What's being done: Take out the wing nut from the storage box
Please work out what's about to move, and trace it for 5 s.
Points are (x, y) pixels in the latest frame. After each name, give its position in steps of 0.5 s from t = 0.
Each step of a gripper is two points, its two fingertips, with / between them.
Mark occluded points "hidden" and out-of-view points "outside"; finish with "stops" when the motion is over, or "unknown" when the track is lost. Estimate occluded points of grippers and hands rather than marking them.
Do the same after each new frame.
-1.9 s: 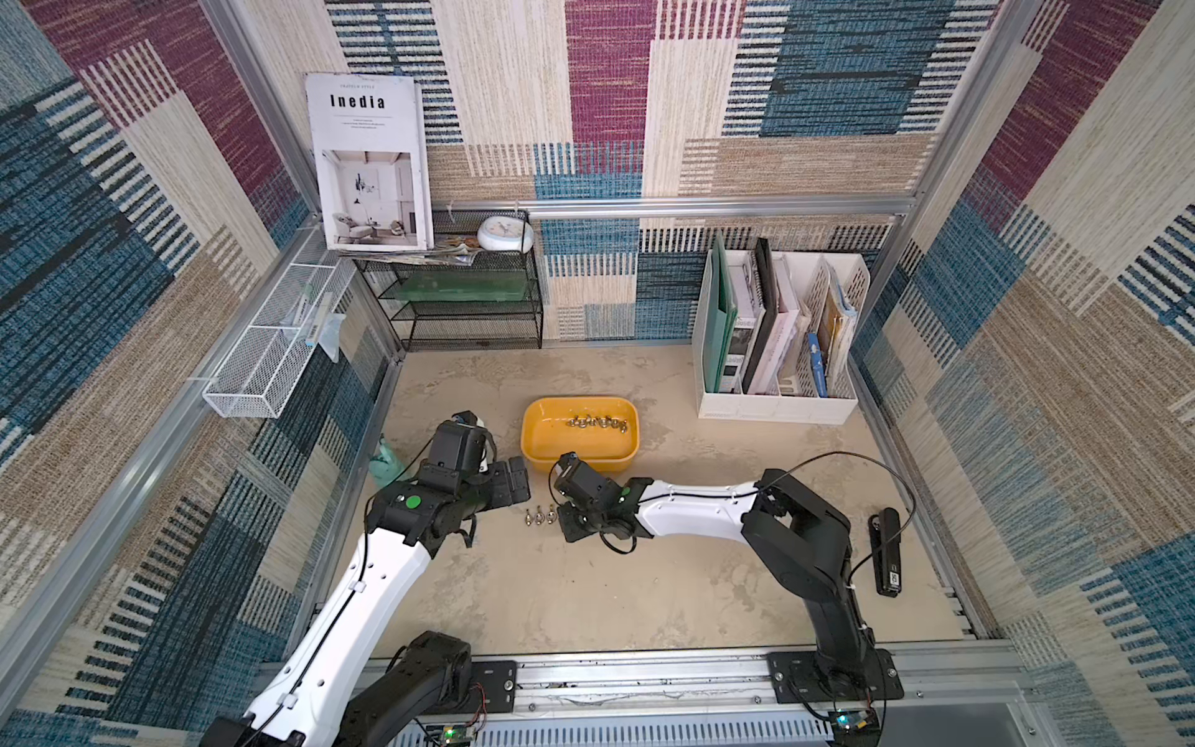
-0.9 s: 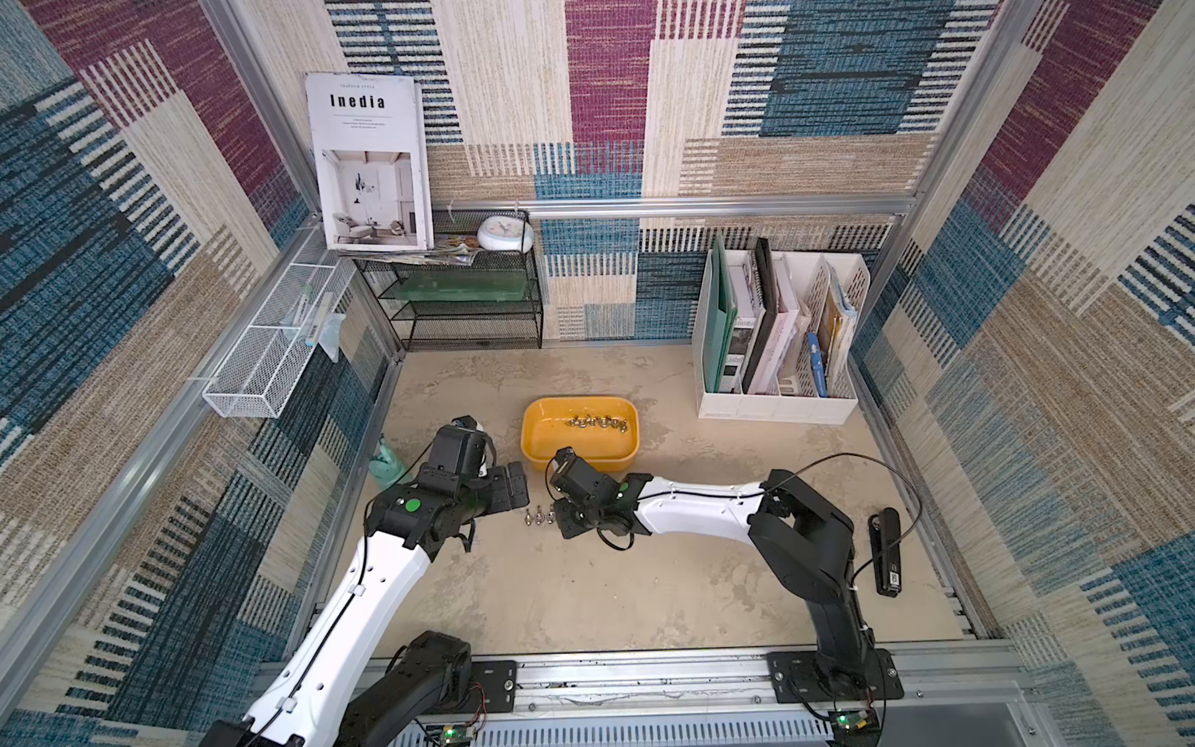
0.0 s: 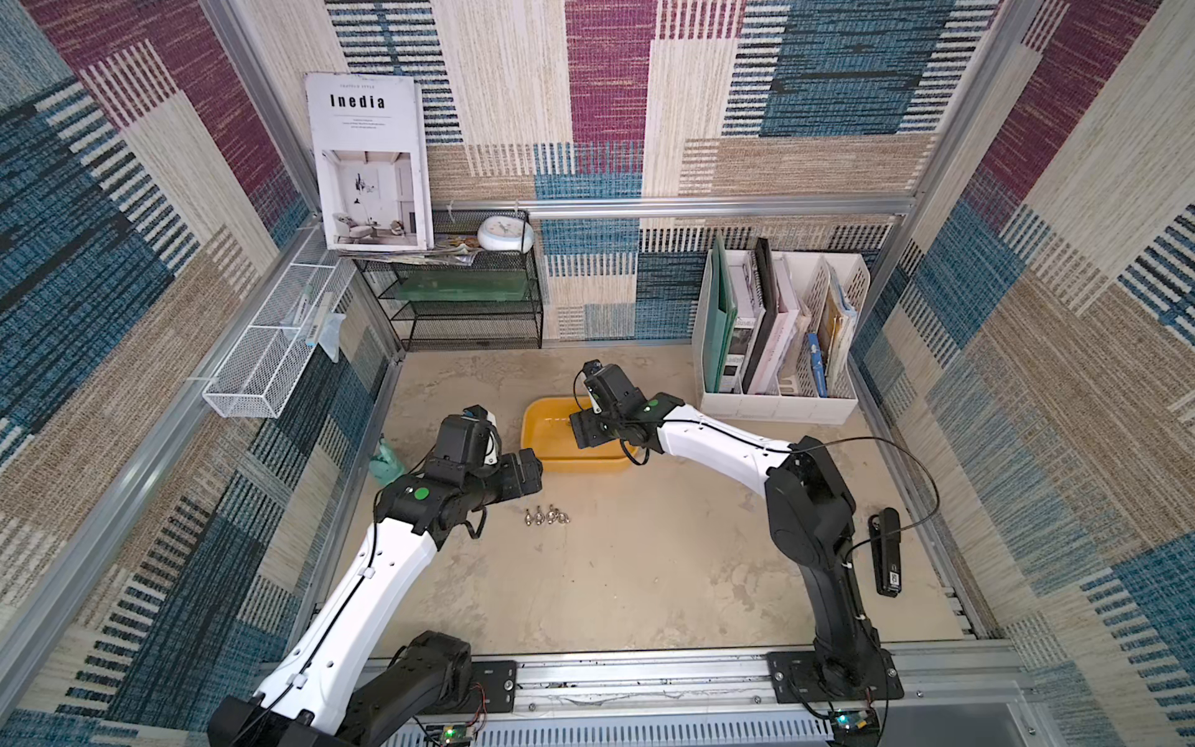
robot's left gripper: (492, 480)/(541, 466) (501, 470)/(549, 458) (501, 466)/(549, 455) (500, 466)/(548, 455) (499, 466)/(548, 456) (498, 467)/(547, 457) (497, 468)/(546, 458) (510, 471)/(557, 464) (512, 474)/(558, 467) (508, 477)/(554, 467) (497, 502)/(544, 491)
robot's right gripper: (574, 428)/(610, 415) (583, 424)/(617, 412) (583, 428)/(616, 416) (580, 431)/(612, 420) (579, 437)/(608, 428) (588, 435)/(604, 430) (597, 435)/(603, 432) (601, 431)/(603, 431) (607, 425)/(609, 424) (616, 454)/(618, 453) (602, 501)/(605, 500)

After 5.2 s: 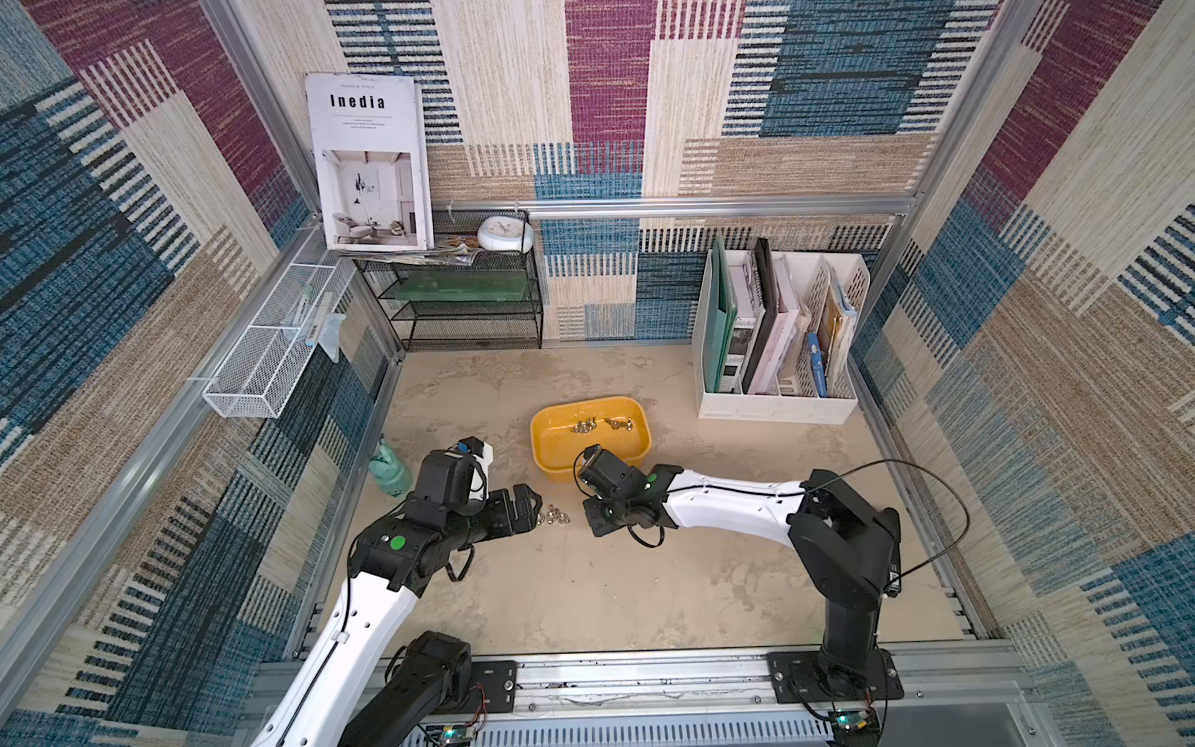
robot's left gripper: (493, 512)/(540, 501) (486, 520)/(535, 508) (486, 520)/(535, 509) (488, 519)/(536, 507) (495, 508)/(542, 494) (503, 496)/(549, 480) stops
robot's right gripper: (597, 513)/(600, 512) (583, 520)/(586, 519) (577, 519)/(580, 518) (566, 508)/(586, 501) (588, 448)/(619, 439) (602, 430)/(632, 423) (599, 425)/(628, 416) (601, 435)/(625, 427) (607, 432)/(622, 427) (612, 429)/(615, 428) (612, 424)/(615, 423)

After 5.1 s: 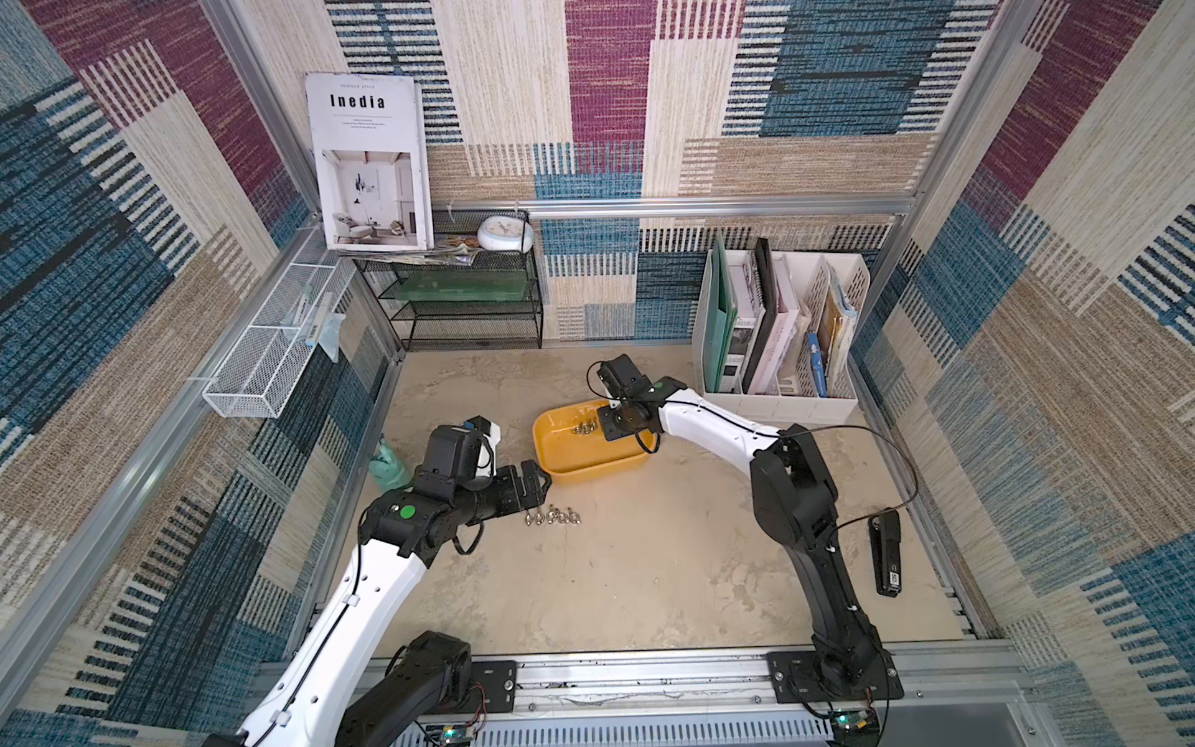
robot's left gripper: (504, 494)/(550, 480) (501, 501)/(548, 492) (501, 517)/(548, 508) (501, 523)/(547, 514) (501, 524)/(547, 515) (500, 524)/(547, 514) (503, 511)/(549, 501) (513, 491)/(558, 478) (522, 472)/(566, 459) (517, 461)/(562, 448) (517, 459)/(562, 447)
robot's right gripper: (612, 424)/(615, 423) (607, 456)/(610, 455) (606, 511)/(609, 509) (596, 524)/(599, 523) (588, 523)/(591, 522) (579, 517)/(595, 511) (581, 465)/(616, 455) (594, 434)/(636, 423) (606, 429)/(636, 422) stops

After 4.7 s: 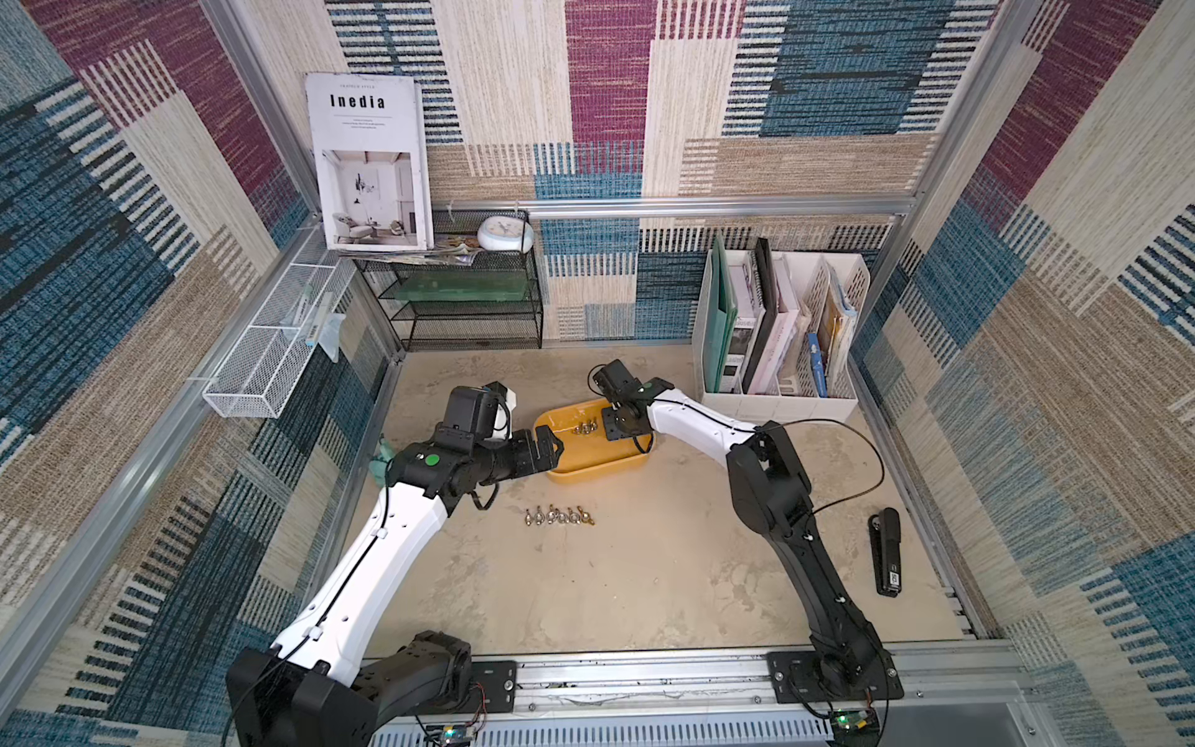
robot's left gripper: (517, 460)/(562, 447) (517, 459)/(562, 447) (517, 459)/(562, 447) (517, 466)/(563, 455) (513, 482)/(558, 471) (509, 496)/(554, 485) (506, 504)/(551, 493) (505, 509)/(550, 498) (505, 504)/(551, 491) (520, 478)/(562, 465) (555, 443)/(572, 440)
robot's right gripper: (613, 428)/(633, 424) (618, 427)/(629, 425) (623, 425)/(626, 425) (623, 417)/(625, 417) (618, 445)/(620, 444) (611, 500)/(614, 499) (606, 521)/(609, 521) (597, 523)/(605, 521) (586, 497)/(619, 487) (603, 447)/(650, 435) (619, 425)/(664, 415)

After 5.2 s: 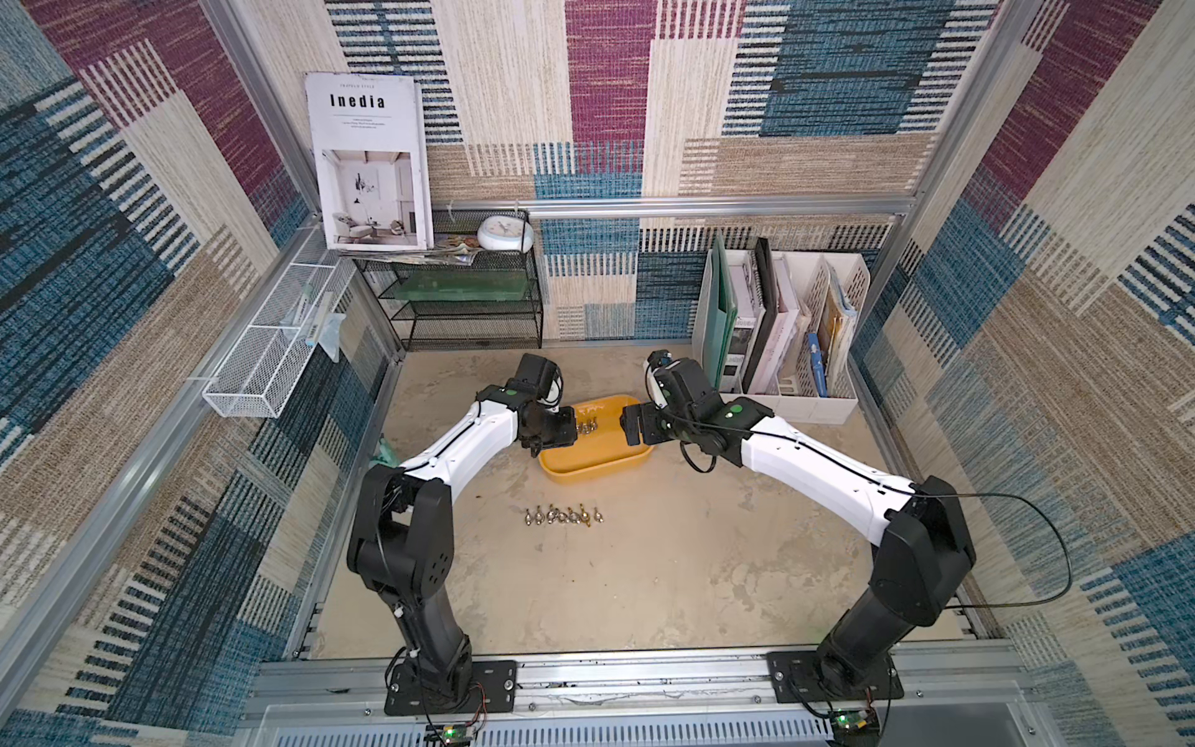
robot's left gripper: (564, 439)/(578, 437) (580, 436)/(590, 435) (581, 434)/(590, 434) (581, 434)/(590, 435) (583, 434)/(591, 435) (585, 435)/(588, 436) (585, 438)/(588, 439) (593, 478)/(596, 479) (612, 519)/(615, 520) stops
robot's right gripper: (621, 421)/(666, 412) (625, 419)/(670, 410) (630, 417)/(675, 408) (632, 416)/(676, 408) (632, 416)/(677, 408) (631, 419)/(675, 410) (633, 445)/(674, 434) (647, 493)/(684, 480) (657, 533)/(694, 518) stops

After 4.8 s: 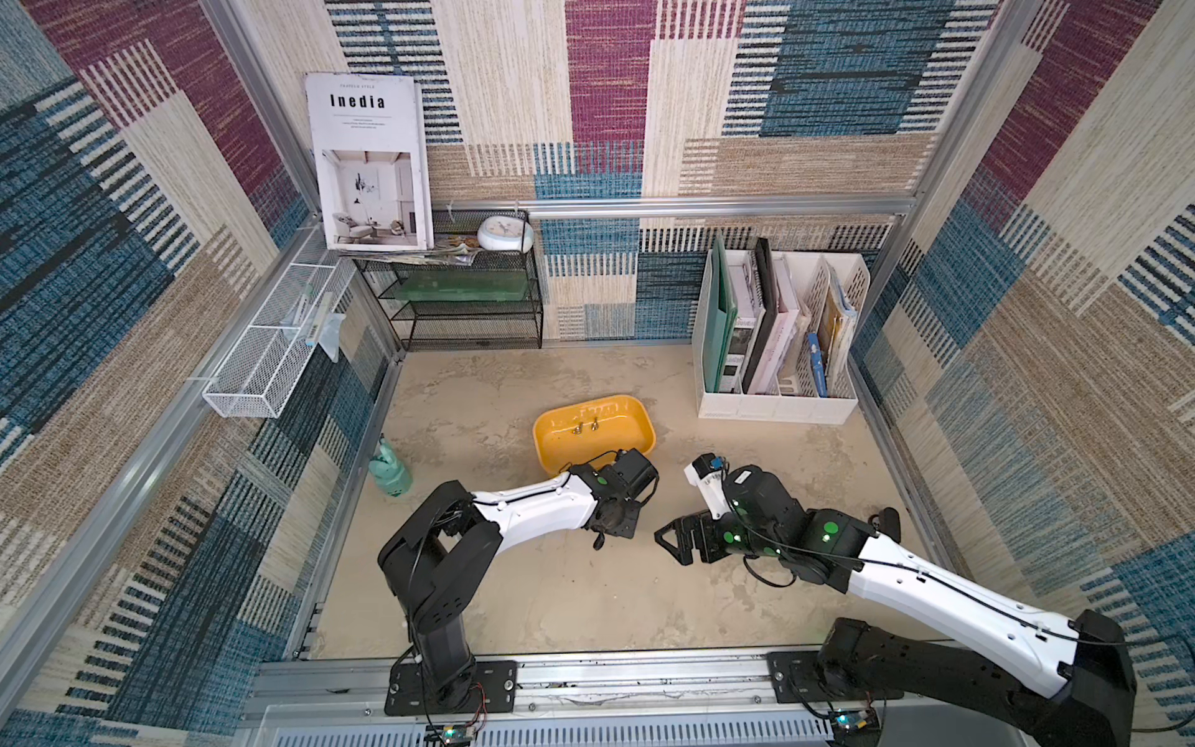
robot's left gripper: (613, 520)/(616, 521) (607, 521)/(616, 524) (602, 494)/(620, 498) (570, 443)/(619, 447) (568, 437)/(609, 439) (589, 427)/(603, 429) (589, 426)/(599, 427) (592, 428)/(596, 429) (592, 426)/(595, 426) (603, 440)/(606, 440) (620, 490)/(623, 491)
robot's right gripper: (656, 537)/(694, 524) (655, 534)/(694, 521) (657, 527)/(696, 514) (639, 510)/(680, 495) (633, 490)/(676, 475) (636, 475)/(678, 461) (638, 468)/(680, 455) (636, 465)/(678, 452) (637, 467)/(679, 454) (642, 481)/(682, 466) (659, 515)/(696, 499)

